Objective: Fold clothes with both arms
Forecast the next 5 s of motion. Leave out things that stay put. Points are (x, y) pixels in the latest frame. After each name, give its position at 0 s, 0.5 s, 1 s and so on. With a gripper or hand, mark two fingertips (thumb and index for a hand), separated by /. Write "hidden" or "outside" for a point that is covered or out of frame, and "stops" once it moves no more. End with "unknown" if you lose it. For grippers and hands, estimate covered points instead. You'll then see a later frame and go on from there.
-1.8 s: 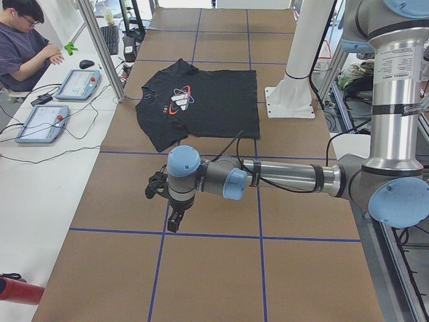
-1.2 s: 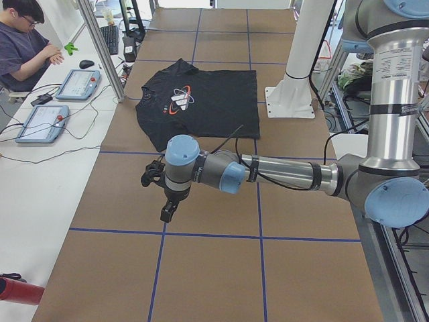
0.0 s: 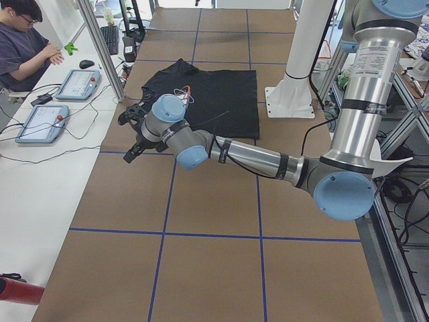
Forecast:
robot's left gripper: (130, 159)/(146, 145) (134, 150)/(147, 135) (143, 149)/(150, 135) (150, 153)/(155, 140) (154, 152)/(158, 143) (155, 151)/(157, 146) stops
robot's right gripper: (196, 7)/(194, 1) (192, 16)/(190, 10) (191, 26)/(189, 21) stops

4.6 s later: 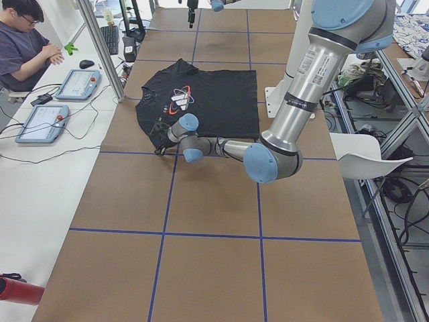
robot's left gripper: (156, 152)/(158, 148) (156, 152)/(158, 148) (157, 149)/(157, 149) (156, 138)/(156, 138) (157, 117)/(157, 117) (166, 104)/(166, 104) (167, 101)/(167, 101) (167, 104)/(168, 94) stops
robot's right gripper: (191, 29)/(190, 23) (191, 29)/(190, 23) (191, 29)/(190, 23) (191, 29)/(190, 23) (191, 29)/(190, 23) (191, 29)/(190, 23) (191, 29)/(190, 23) (187, 35)/(186, 29) (179, 53)/(179, 47) (180, 59)/(181, 54) (181, 62)/(182, 58)

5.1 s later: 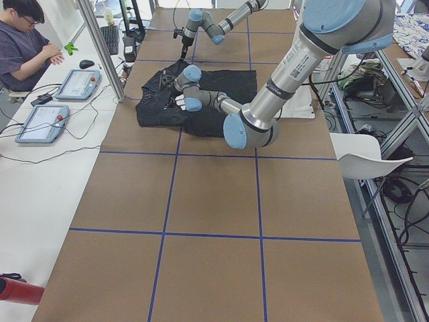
robot's left gripper: (167, 105)/(168, 91) (167, 106)/(168, 92) (165, 105)/(168, 92) (165, 107)/(169, 93) (166, 107)/(169, 94) (166, 107)/(169, 93) (166, 107)/(170, 93) (178, 118)/(182, 104) (215, 127)/(217, 112) (243, 136)/(243, 122) (254, 139)/(254, 125)
robot's right gripper: (181, 62)/(182, 59) (181, 61)/(181, 61) (176, 60)/(177, 60) (171, 68)/(171, 68) (169, 76)/(169, 76) (168, 80)/(168, 80) (169, 80)/(173, 74) (192, 66)/(195, 60) (217, 61)/(219, 55) (231, 59)/(231, 53) (232, 59)/(233, 52)

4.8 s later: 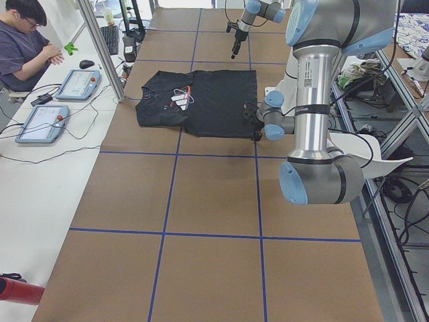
human hand on the right: (58, 52)/(64, 60) (58, 52)/(64, 60) (58, 52)/(64, 60) (58, 52)/(64, 60) (58, 52)/(64, 60) (58, 52)/(64, 60) (58, 52)/(64, 60) (56, 52)/(60, 60) (54, 53)/(56, 60) (52, 53)/(54, 60) outside
robot's left gripper: (252, 139)/(252, 125) (256, 138)/(255, 126) (255, 132)/(255, 130) (255, 128)/(255, 127) (255, 126)/(255, 125) stops
robot's right gripper: (232, 59)/(233, 52) (232, 59)/(233, 52) (233, 59)/(233, 52) (236, 62)/(237, 56) (244, 66)/(245, 59) (250, 69)/(251, 63) (253, 70)/(254, 67) (255, 72)/(255, 69) stops

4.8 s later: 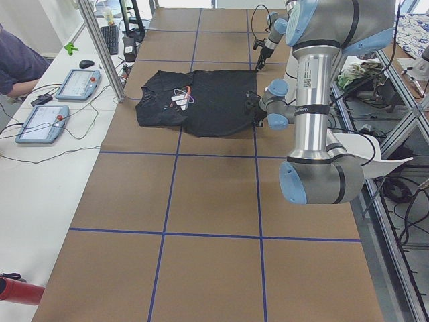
black printed t-shirt: (198, 101) (198, 100) (197, 100) (196, 99) (203, 99) (210, 99) (215, 100) (208, 103) (205, 104) (202, 105) (199, 105)
robot's left gripper: (253, 123)/(253, 123) (253, 123)/(253, 122) (252, 121)/(252, 121) (248, 112)/(248, 111) (253, 98)/(253, 97) (271, 93)/(271, 93) (269, 82)/(269, 82) (233, 93)/(233, 93) (208, 95)/(208, 94) (194, 98)/(194, 98) (183, 109)/(183, 109)
robot's right gripper: (256, 73)/(256, 70) (256, 72)/(256, 71) (252, 69)/(252, 69) (246, 58)/(246, 58) (256, 49)/(256, 49) (271, 42)/(271, 42) (260, 41)/(260, 41) (244, 37)/(244, 37) (226, 45)/(226, 45) (216, 46)/(216, 46) (204, 52)/(204, 52)

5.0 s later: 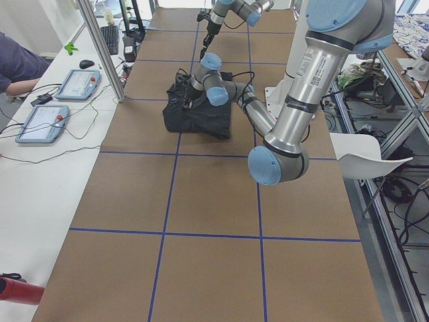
robot's left gripper: (183, 109)/(183, 108) (176, 120)/(176, 119) (174, 127)/(174, 126) (172, 126)/(173, 126) (170, 126)/(170, 126) (169, 128)/(169, 127) (169, 128)/(169, 128) (168, 128)/(171, 120) (176, 124)/(181, 111) (188, 130)/(193, 116) (207, 137)/(211, 123)
robot's right gripper: (204, 52)/(204, 52) (192, 56)/(193, 56) (184, 58)/(184, 58) (183, 59)/(183, 59) (183, 60)/(183, 60) (184, 61)/(184, 61) (184, 62)/(184, 62) (182, 63)/(184, 60) (181, 60)/(186, 53) (185, 57)/(189, 50) (185, 57)/(189, 50)

